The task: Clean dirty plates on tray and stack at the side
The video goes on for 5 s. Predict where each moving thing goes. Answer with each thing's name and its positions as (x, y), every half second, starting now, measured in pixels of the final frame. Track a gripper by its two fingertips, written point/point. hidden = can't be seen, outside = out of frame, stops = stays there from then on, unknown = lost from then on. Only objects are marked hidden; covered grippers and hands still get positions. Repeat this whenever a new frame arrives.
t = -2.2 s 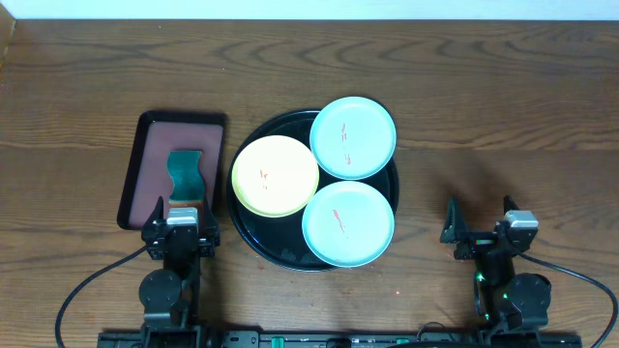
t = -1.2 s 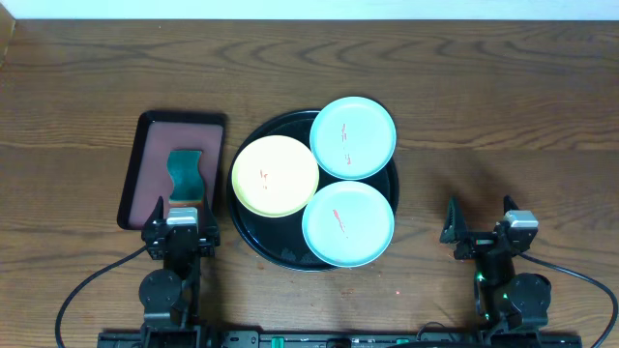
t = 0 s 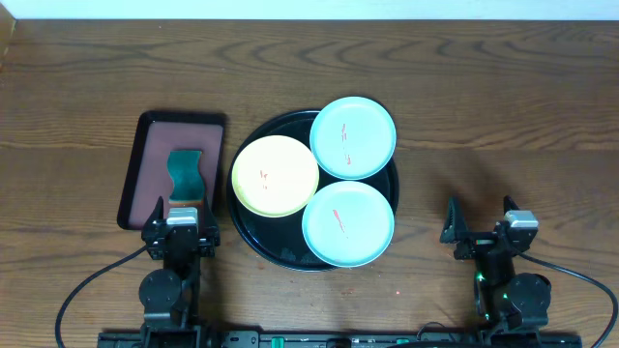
robot's left gripper: (163, 199)/(203, 198) (163, 199)/(203, 198) (163, 199)/(203, 198) (163, 199)/(203, 198) (165, 198)/(205, 197) (159, 166)/(201, 166) (155, 156)/(199, 156) (172, 153)/(213, 153) (190, 156)/(227, 155) (157, 161)/(195, 152) (152, 158)/(189, 149)
robot's right gripper: (453, 197)/(504, 198) (455, 197)/(506, 198) (455, 197)/(508, 197) (458, 195)/(512, 197) (462, 191)/(516, 192) (469, 185)/(526, 186) (461, 141)/(520, 135) (422, 124)/(469, 116) (388, 118)/(425, 114) (334, 138)/(364, 139) (312, 169)/(331, 169)

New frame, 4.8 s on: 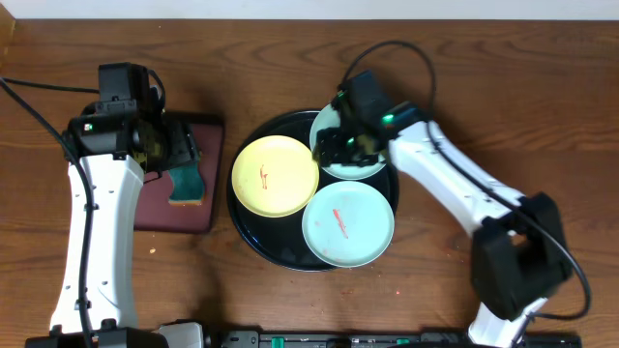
green and yellow sponge: (186, 177) (186, 177) (186, 177) (186, 177) (187, 177) (187, 176) (197, 148) (250, 168) (273, 182) stops
robot's left gripper: (150, 157)/(188, 148) (158, 163)/(194, 154) (152, 164)/(188, 155) (172, 173)/(195, 170) (186, 181)/(189, 180) (183, 179)/(186, 178) (197, 149)/(200, 149) (248, 169)/(251, 168) (276, 185)/(278, 184) (251, 190)/(254, 189) (277, 183)/(280, 183)
robot's right gripper: (314, 158)/(341, 158) (314, 176)/(326, 175) (317, 176)/(317, 176) stops

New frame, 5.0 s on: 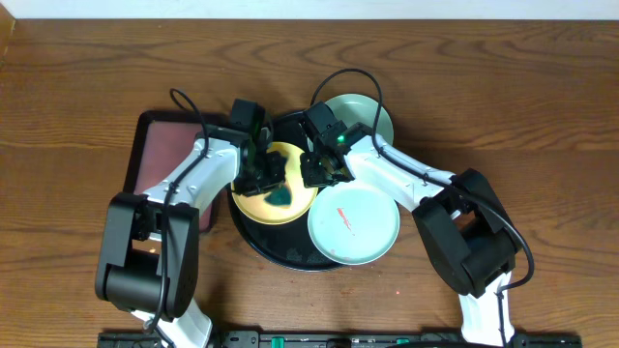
yellow plate: (275, 183) (274, 185) (273, 188) (271, 191) (268, 195) (280, 175) (291, 149) (302, 134) (304, 145) (361, 145) (460, 127)
green and yellow sponge: (276, 183) (270, 182) (265, 181) (252, 179) (209, 171) (190, 168) stops
robot's left gripper: (277, 183)/(280, 183) (248, 182)/(250, 181) (281, 195)/(284, 195) (241, 184)/(244, 183) (197, 164)/(200, 163) (178, 170)/(181, 168) stops
robot's right gripper: (315, 177)/(315, 177) (314, 177)/(314, 177) (314, 179)/(314, 179) (313, 180)/(313, 180) (310, 183)/(310, 183) (320, 153)/(320, 153) (325, 139)/(325, 139) (327, 133)/(327, 133) (328, 140)/(328, 140) (385, 106)/(385, 106) (520, 127)/(520, 127)

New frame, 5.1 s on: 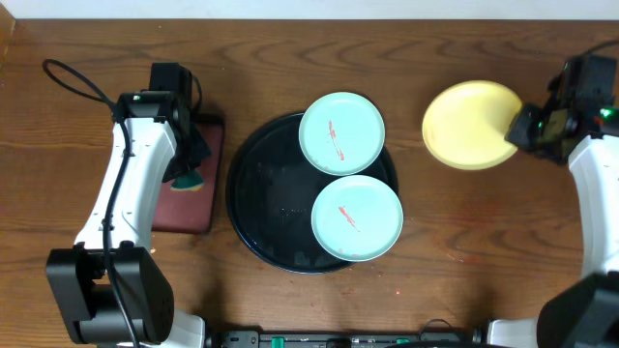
yellow plate: (473, 125) (455, 163) (452, 167) stops
light blue plate: (357, 218) (357, 218) (357, 218) (357, 218) (353, 211) (346, 196) (308, 182) (292, 206) stops
green and yellow sponge: (189, 164) (189, 162) (189, 159) (189, 159) (189, 159) (189, 159) (189, 159) (190, 159) (192, 159) (198, 159) (212, 160)
robot's left gripper: (178, 167)/(181, 166) (178, 163)/(181, 162) (178, 161)/(181, 160) (178, 160)/(181, 159) (178, 160)/(181, 159) (178, 160)/(181, 159) (178, 160)/(181, 159) (179, 161)/(182, 160) (179, 161)/(182, 159) (189, 161)/(192, 159) (204, 161)/(207, 160)
robot's right gripper: (521, 136)/(521, 136) (493, 171)/(504, 177) (475, 156)/(494, 164) (402, 183)/(421, 184) (390, 203)/(398, 203) (396, 200)/(396, 200) (350, 170)/(350, 170) (333, 199)/(333, 199) (319, 198)/(335, 194) (322, 194)/(337, 191) (319, 207)/(331, 205)

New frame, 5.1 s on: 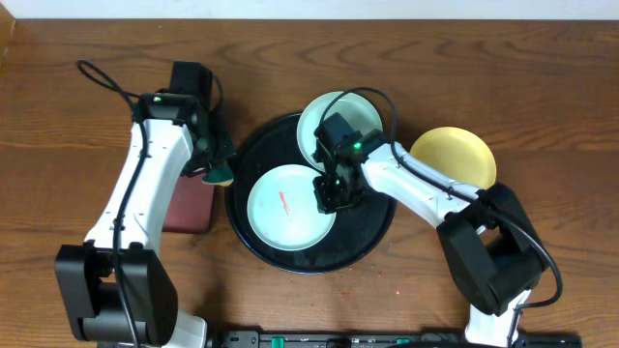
green and yellow sponge: (217, 160) (221, 159) (227, 162) (252, 174) (282, 196) (290, 211) (282, 213) (280, 211) (289, 207) (285, 210) (280, 210)
robot's left gripper: (210, 161)/(213, 160) (215, 160)/(218, 159) (217, 162)/(219, 161) (251, 177)/(254, 176) (272, 206)/(275, 205) (291, 209)/(294, 209) (284, 220)/(287, 219) (281, 214)/(284, 214) (285, 212)/(288, 212) (275, 217)/(278, 216) (296, 210)/(298, 209)
robot's right gripper: (321, 208)/(332, 206) (329, 188)/(342, 186) (335, 201)/(335, 201) (328, 200)/(328, 200) stops

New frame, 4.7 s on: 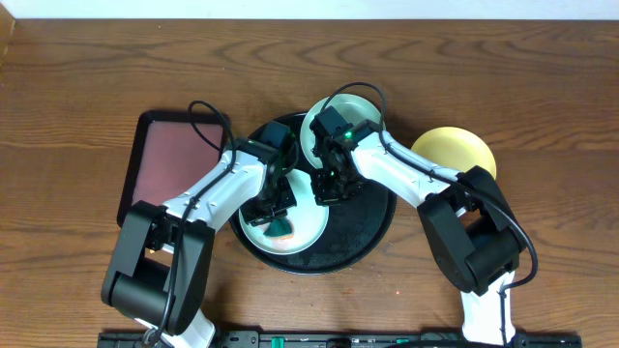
light blue plate: (283, 211) (283, 212) (282, 212) (282, 212) (282, 212) (282, 212) (288, 200) (302, 180) (312, 165) (319, 152) (326, 155)
green and yellow sponge: (277, 213) (282, 209) (275, 213) (277, 211) (268, 193) (256, 171) (221, 153) (203, 148) (204, 153) (205, 158) (205, 163)
robot's left gripper: (272, 218)/(275, 217) (294, 208)/(296, 208) (262, 223)/(265, 222) (270, 221)/(272, 219) (281, 208)/(283, 207) (274, 195)/(276, 195) (203, 147)/(206, 146) (198, 149)/(201, 148) (201, 161)/(204, 160) (202, 162)/(204, 161) (202, 166)/(205, 165)
robot's right gripper: (325, 203)/(325, 203) (325, 203)/(325, 203) (324, 203)/(324, 203) (324, 203)/(324, 203) (324, 203)/(324, 203) (324, 203)/(324, 203) (323, 196)/(323, 196) (347, 153)/(347, 153) (350, 156)/(350, 156) (352, 146)/(352, 146) (349, 150)/(349, 150)

